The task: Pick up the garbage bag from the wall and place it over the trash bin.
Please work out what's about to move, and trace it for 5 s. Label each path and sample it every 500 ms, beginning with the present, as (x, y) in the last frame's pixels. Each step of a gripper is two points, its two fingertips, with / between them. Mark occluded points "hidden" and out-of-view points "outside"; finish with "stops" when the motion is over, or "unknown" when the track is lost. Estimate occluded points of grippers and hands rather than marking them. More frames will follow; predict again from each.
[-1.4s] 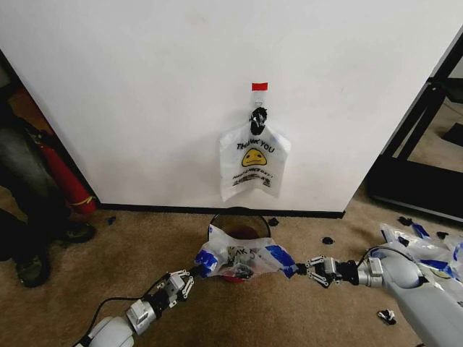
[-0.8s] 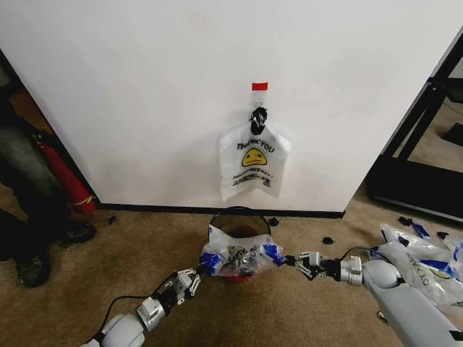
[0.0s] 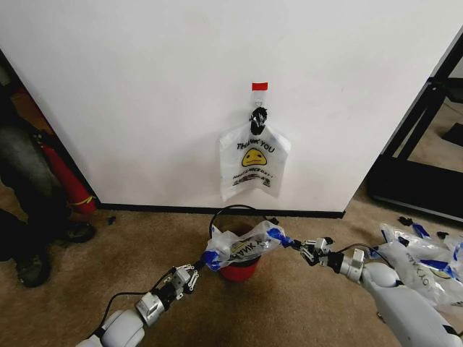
red trash bin with black rim: (239, 243) (238, 244) (238, 244) (238, 244) (238, 244) (238, 244) (238, 244) (238, 244) (238, 244) (234, 236) (224, 249)
robot's left gripper: (206, 260)/(206, 260) (206, 264)/(207, 265) (198, 263)/(209, 278) (182, 231)/(203, 253) (177, 204)/(200, 222) (201, 199)/(220, 210) (213, 208)/(231, 220) (218, 208)/(232, 219) (220, 214)/(224, 217) (216, 212)/(217, 212) (194, 229)/(195, 228)
robot's right gripper: (287, 241)/(287, 241) (286, 244)/(284, 248) (311, 251)/(309, 269) (297, 238)/(294, 262) (292, 230)/(283, 253) (306, 186)/(286, 198) (307, 187)/(286, 200) (310, 195)/(288, 208) (311, 199)/(289, 212) (309, 200)/(287, 213) (306, 208)/(285, 218)

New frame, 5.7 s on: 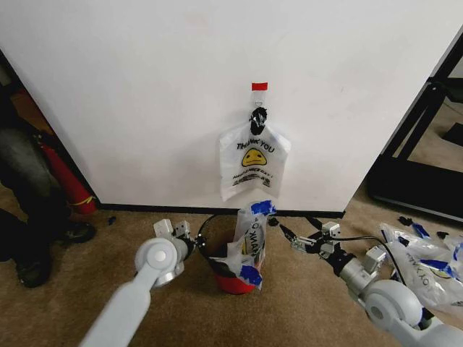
white plastic bag with blue-taped handles: (248, 244) (249, 251) (260, 259) (258, 258) (259, 258) (259, 258) (260, 258) (259, 256) (257, 254) (252, 253) (251, 254)
red trash bin with black rim: (231, 252) (233, 255) (242, 259) stops
robot's left gripper: (204, 240)/(205, 240) (205, 249)/(206, 248) (190, 235)/(205, 232) (212, 231)/(238, 241) (246, 236)/(269, 256) (251, 242)/(270, 257) (254, 250)/(260, 254) (248, 243)/(248, 243) (232, 239)/(232, 239) (224, 241)/(224, 241) (223, 242)/(223, 242)
robot's right gripper: (303, 216)/(283, 225) (304, 215)/(284, 225) (303, 216)/(283, 226) (328, 191)/(308, 201) (328, 189)/(310, 202) (325, 196)/(305, 209) (322, 200)/(303, 214) (312, 216)/(295, 226) (296, 234)/(281, 240) (295, 237)/(279, 240) (288, 236)/(271, 237)

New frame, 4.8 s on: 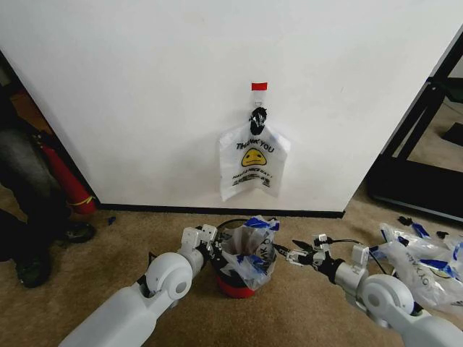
white plastic bag with blue-taped handles: (250, 253) (253, 254) (253, 254) (252, 254) (254, 252) (256, 243) (257, 243) (256, 249) (255, 250) (252, 251) (248, 250)
red trash bin with black rim: (241, 259) (242, 259) (242, 259) (242, 259) (242, 258) (244, 246) (245, 242) (242, 247) (239, 249) (236, 251) (234, 256)
robot's left gripper: (221, 241)/(221, 241) (226, 243)/(226, 243) (226, 242)/(226, 242) (224, 242)/(224, 242) (225, 245)/(225, 245) (224, 256)/(230, 258) (211, 221)/(234, 234) (237, 205)/(257, 232) (245, 207)/(259, 230) (254, 209)/(259, 217) (245, 204)/(245, 204)
robot's right gripper: (292, 241)/(275, 244) (282, 240)/(262, 240) (280, 252)/(258, 252) (272, 255)/(257, 255) (267, 255)/(265, 255) (267, 237)/(266, 237) (271, 233)/(271, 233) (267, 244)/(266, 244) (268, 242)/(268, 242) (265, 245)/(265, 245) (262, 246)/(262, 246)

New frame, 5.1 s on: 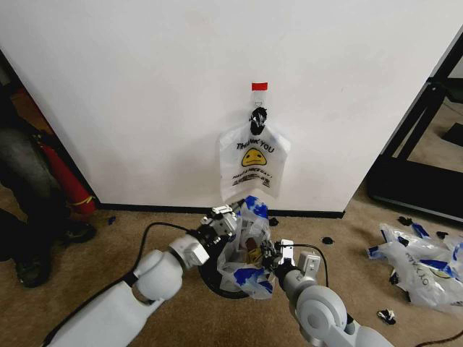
white plastic bag with blue-taped handles: (247, 250) (250, 247) (250, 241) (249, 236) (250, 233) (252, 236) (250, 235) (251, 234) (248, 232) stops
red trash bin with black rim: (234, 257) (239, 259) (244, 250) (243, 242) (241, 240) (245, 243) (246, 244) (248, 239) (247, 234) (247, 233) (245, 231)
robot's left gripper: (242, 201)/(242, 201) (213, 200)/(213, 200) (208, 206)/(209, 206) (198, 196)/(203, 202) (194, 214)/(217, 218) (229, 231)/(249, 262) (237, 237)/(252, 272) (242, 234)/(261, 264) (251, 249)/(264, 267) (253, 251)/(261, 261) (257, 256)/(257, 256)
robot's right gripper: (262, 246)/(262, 246) (267, 240)/(267, 240) (270, 231)/(270, 231) (269, 229)/(269, 229) (270, 235)/(270, 235) (275, 239)/(275, 239) (273, 232)/(273, 232) (273, 223)/(273, 223) (271, 221)/(271, 221) (270, 218)/(270, 218) (269, 217)/(269, 217)

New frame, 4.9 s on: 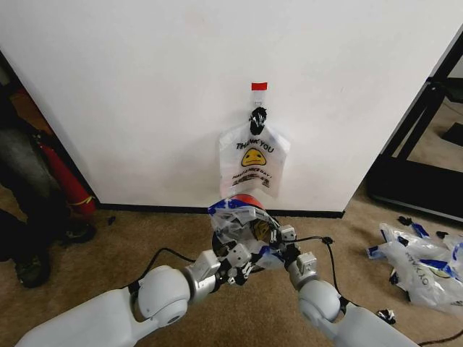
white plastic bag with blue-taped handles: (246, 231) (245, 223) (245, 222) (246, 220) (248, 220) (255, 216) (256, 214) (253, 215) (250, 215) (246, 216) (243, 217)
red trash bin with black rim: (247, 232) (239, 225) (239, 222) (239, 220) (241, 218) (249, 215) (250, 213) (245, 214) (242, 214) stops
robot's left gripper: (260, 256)/(260, 256) (243, 261)/(243, 261) (235, 263)/(235, 263) (223, 255)/(223, 255) (217, 246)/(217, 246) (209, 240)/(209, 252) (208, 188)/(233, 207) (223, 210)/(244, 223) (221, 214)/(227, 218) (219, 212)/(220, 213) (205, 200)/(205, 200)
robot's right gripper: (269, 217)/(269, 217) (263, 214)/(263, 214) (264, 212)/(264, 212) (264, 208)/(264, 207) (265, 212)/(265, 212) (275, 207)/(275, 207) (276, 206)/(276, 206) (270, 207)/(270, 207) (267, 206)/(267, 206) (269, 207)/(269, 207) (269, 210)/(269, 210)

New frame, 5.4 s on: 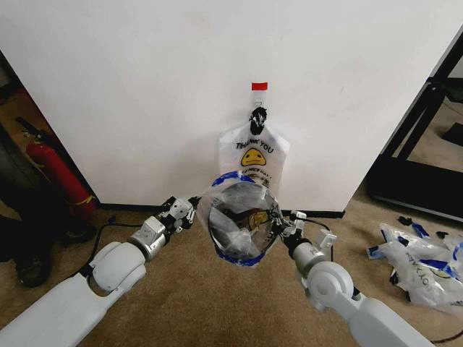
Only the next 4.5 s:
white plastic bag with blue-taped handles: (240, 218) (242, 220) (243, 223) (241, 234) (238, 237) (235, 239) (234, 241) (231, 243) (230, 240) (231, 236)
red trash bin with black rim: (244, 219) (246, 220) (247, 223) (244, 233) (240, 234) (237, 236) (233, 240) (228, 244) (228, 241) (229, 238)
robot's left gripper: (198, 197)/(198, 197) (199, 200)/(204, 204) (180, 179)/(196, 195) (199, 179)/(220, 198) (205, 188)/(223, 205) (213, 197)/(223, 206) (216, 197)/(216, 197) (212, 196)/(213, 196) (209, 194)/(209, 194) (205, 190)/(213, 199)
robot's right gripper: (267, 210)/(267, 210) (265, 210)/(265, 210) (272, 212)/(272, 212) (267, 215)/(267, 215) (263, 218)/(263, 218) (261, 217)/(260, 217) (258, 219)/(258, 219) (252, 222)/(252, 222) (250, 221)/(250, 221) (259, 213)/(259, 213)

